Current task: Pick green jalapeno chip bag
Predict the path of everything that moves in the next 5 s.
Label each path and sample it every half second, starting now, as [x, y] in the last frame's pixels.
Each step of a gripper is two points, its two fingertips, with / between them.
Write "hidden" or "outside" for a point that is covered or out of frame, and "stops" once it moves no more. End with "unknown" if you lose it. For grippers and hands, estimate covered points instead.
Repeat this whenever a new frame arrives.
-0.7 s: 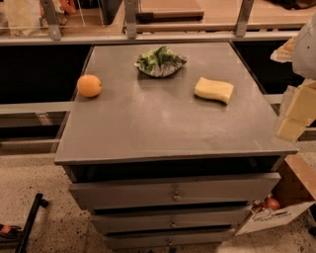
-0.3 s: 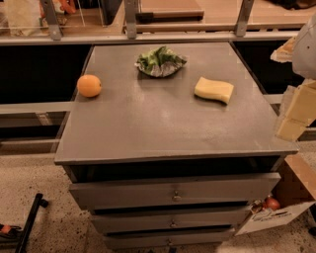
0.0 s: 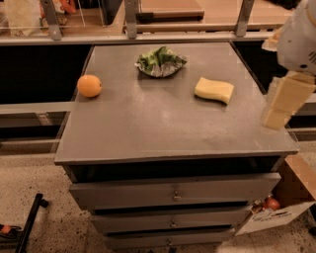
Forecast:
robot gripper: [269, 126]/[263, 47] [230, 105]/[230, 36] [200, 92]/[203, 32] [203, 89]/[207, 29] [195, 84]/[200, 29] [181, 78]/[188, 30] [170, 77]/[179, 35] [162, 78]/[172, 40] [157, 79]/[167, 45] [153, 77]/[161, 51] [155, 70]/[159, 56]

